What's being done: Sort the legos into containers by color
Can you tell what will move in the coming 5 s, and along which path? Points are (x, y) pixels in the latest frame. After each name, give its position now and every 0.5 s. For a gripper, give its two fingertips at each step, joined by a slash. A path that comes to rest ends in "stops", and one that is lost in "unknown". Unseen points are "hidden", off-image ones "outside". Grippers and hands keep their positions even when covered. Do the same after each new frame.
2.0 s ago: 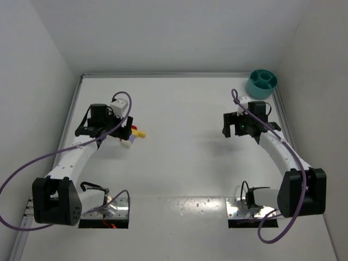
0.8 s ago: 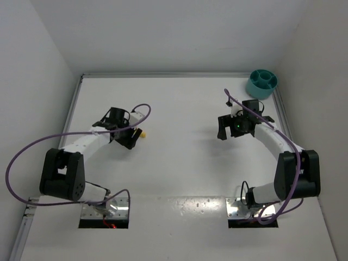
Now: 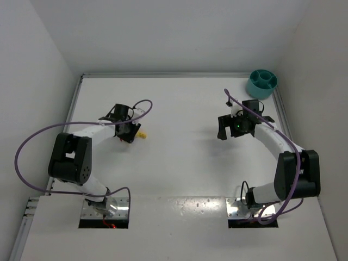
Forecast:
yellow lego piece: (139, 134) (141, 133) (150, 136) (154, 139) (157, 143) (159, 145) (159, 146) (160, 146) (166, 145) (171, 144) (171, 144)
rounded red lego piece: hidden hidden (148, 130) (152, 134) (157, 138) (159, 139) (159, 141) (161, 140) (167, 138) (172, 137) (173, 138)
white lego brick: hidden (132, 141) (139, 145) hidden hidden hidden hidden hidden hidden hidden (141, 131)
purple lego brick: hidden hidden (142, 142) hidden hidden hidden hidden hidden hidden hidden (145, 128)
purple lego brick: hidden hidden (145, 140) hidden hidden hidden hidden hidden hidden (165, 144) (165, 145)
robot's left gripper: (128, 137)/(133, 140) (130, 136)/(135, 139) (139, 140)/(143, 143) (143, 140)/(147, 145) (145, 144)/(148, 149) (147, 144)/(150, 150) (146, 145)/(149, 151) (146, 144)/(149, 150) (143, 145)/(146, 151) (138, 142)/(143, 147) (138, 127)/(142, 129)
robot's right gripper: (218, 137)/(234, 132) (210, 132)/(225, 129) (190, 130)/(202, 126) (169, 132)/(177, 133) (159, 134)/(166, 135) (156, 137)/(161, 139) (156, 137)/(157, 138) (159, 135)/(160, 137) (170, 131)/(172, 133) (171, 136)/(175, 139) (171, 131)/(177, 132)

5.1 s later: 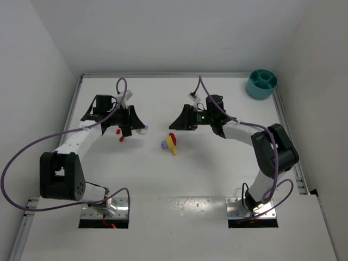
white lego brick: (141, 131) (140, 115) (139, 115) (139, 118) (142, 121) (147, 125) (153, 129) (174, 120) hidden hidden hidden
purple lego brick: (145, 128) (143, 111) (141, 111) hidden hidden hidden hidden (133, 122) hidden hidden hidden
robot's left gripper: (140, 125)/(144, 126) (138, 112)/(142, 109) (136, 111)/(140, 108) (137, 115)/(141, 112) (138, 116)/(142, 112) (138, 118)/(142, 114) (129, 114)/(133, 110) (128, 123)/(134, 121) (135, 137)/(140, 139) (132, 144)/(141, 151) (133, 143)/(144, 152)
robot's right gripper: (169, 128)/(175, 129) (157, 115)/(166, 114) (146, 124)/(157, 120) (137, 122)/(148, 118) (139, 125)/(146, 123) (140, 124)/(144, 123) (144, 132)/(149, 130) (170, 117)/(176, 114) (212, 103)/(217, 102) (233, 81)/(239, 82) (246, 80)/(252, 81)

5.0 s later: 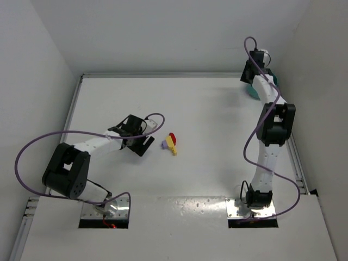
robot's left gripper: (133, 143)/(144, 152) (133, 138)/(147, 148) (133, 137)/(147, 147) (133, 138)/(147, 148) (133, 137)/(147, 147) (133, 137)/(147, 146) (133, 137)/(147, 146) (133, 137)/(147, 147) (132, 137)/(147, 147) (131, 133)/(146, 142) (135, 131)/(149, 142)
robot's right gripper: (246, 80)/(252, 81) (260, 79)/(265, 81) (262, 80)/(267, 82) (261, 81)/(266, 83) (259, 85)/(264, 88) (261, 79)/(266, 81) (261, 81)/(266, 83) (260, 82)/(265, 84) (259, 84)/(265, 86) (256, 82)/(269, 87) (243, 86)/(257, 88)

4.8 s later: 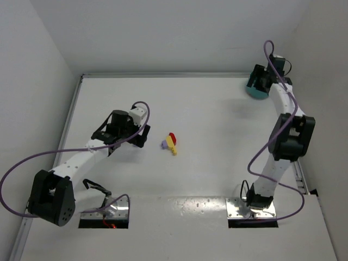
yellow lego piece: (171, 145) (171, 145) (171, 145) (171, 145) (171, 145) (171, 145) (170, 146) (171, 146) (171, 146) (171, 146) (175, 138)
rounded red lego piece: (173, 138) (173, 138) (173, 138) (173, 138) (173, 138) (173, 138) (174, 139) (174, 140) (174, 140) (175, 140) (177, 132)
robot's left gripper: (131, 130)/(146, 139) (139, 134)/(151, 147) (147, 135)/(156, 148) (149, 137)/(156, 151) (157, 138)/(161, 153) (161, 139)/(164, 152) (162, 139)/(165, 148) (163, 140)/(165, 151) (166, 138)/(168, 149) (167, 142)/(168, 147) (169, 133)/(171, 139)
robot's right gripper: (250, 85)/(264, 89) (223, 112)/(235, 111) (207, 121)/(217, 119) (199, 127)/(208, 125) (187, 131)/(195, 129) (181, 133)/(191, 131) (184, 126)/(195, 125) (186, 125)/(196, 125) (185, 125)/(196, 126) (185, 127)/(195, 128) (180, 131)/(187, 133)

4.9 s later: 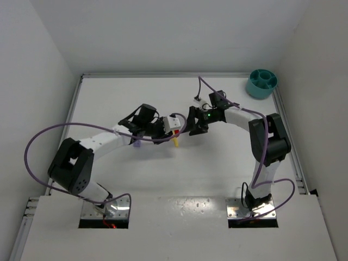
yellow lego piece: (175, 137) (176, 139) (176, 140) (177, 140) (178, 139) (183, 130) (186, 138) (183, 141) stops
rounded red lego piece: (177, 132) (178, 133) (179, 133) (180, 134) (181, 133) (187, 124) (188, 131) (183, 134) stops
purple lego brick: hidden hidden hidden hidden hidden hidden hidden (159, 136) (166, 127) (171, 125) hidden
robot's left gripper: (168, 134)/(170, 140) (170, 137)/(172, 142) (171, 137)/(172, 142) (171, 137)/(173, 143) (171, 137)/(173, 143) (160, 142)/(162, 147) (157, 140)/(160, 146) (160, 136)/(162, 141) (169, 124)/(171, 129) (173, 124)/(175, 129) (173, 125)/(175, 130)
robot's right gripper: (182, 132)/(189, 134) (179, 128)/(183, 131) (179, 128)/(182, 132) (178, 130)/(181, 133) (177, 132)/(178, 134) (184, 124)/(185, 127) (186, 131)/(189, 132) (179, 131)/(184, 134) (171, 127)/(172, 134) (170, 125)/(170, 132) (170, 126)/(170, 130)

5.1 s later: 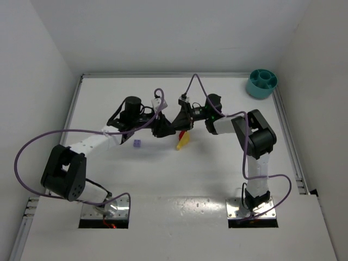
robot's left gripper: (174, 126)/(176, 132) (165, 124)/(170, 133) (124, 116)/(132, 123) (114, 121)/(123, 127) (112, 122)/(121, 129) (111, 124)/(119, 130) (114, 124)/(122, 130) (131, 119)/(139, 127) (137, 113)/(145, 120) (138, 111)/(146, 118) (138, 111)/(147, 117)
robot's right gripper: (170, 127)/(170, 130) (168, 130)/(168, 131) (172, 139)/(178, 136) (163, 149)/(172, 139) (160, 149)/(168, 139) (162, 146)/(165, 142) (171, 135)/(174, 131) (218, 99)/(222, 97) (247, 85)/(252, 83) (260, 81)/(266, 80) (270, 79)/(275, 79)

